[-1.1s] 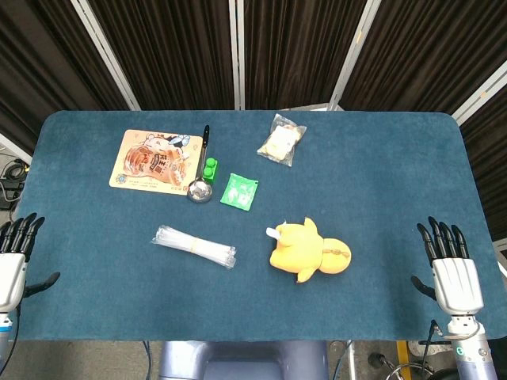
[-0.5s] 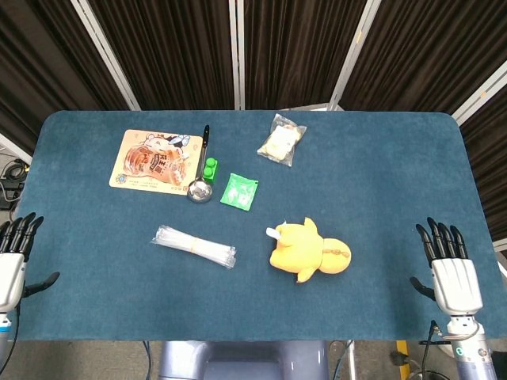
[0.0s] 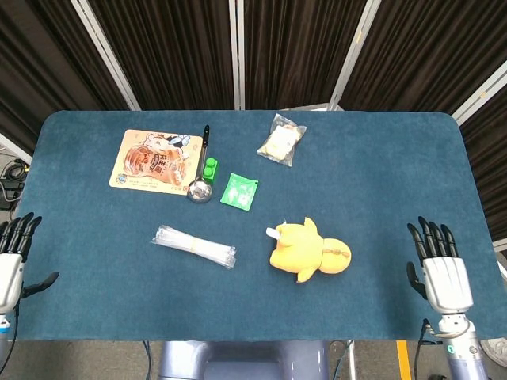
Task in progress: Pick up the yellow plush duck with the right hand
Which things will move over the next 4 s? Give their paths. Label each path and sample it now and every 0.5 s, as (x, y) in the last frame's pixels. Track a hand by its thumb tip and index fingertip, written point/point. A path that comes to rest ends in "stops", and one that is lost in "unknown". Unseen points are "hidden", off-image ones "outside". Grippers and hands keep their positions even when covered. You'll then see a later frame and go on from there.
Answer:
yellow plush duck: (309, 250) (309, 250) (309, 250) (309, 250) (313, 247) (312, 241) (311, 242) (314, 241) (326, 236)
right robot hand: (410, 263)/(409, 224) (359, 260)/(349, 223) (305, 265)/(292, 230) (303, 266)/(291, 233) (311, 262)/(303, 229) (324, 255)/(318, 222) (310, 258)/(302, 225) (311, 260)/(304, 228) (334, 251)/(330, 217)

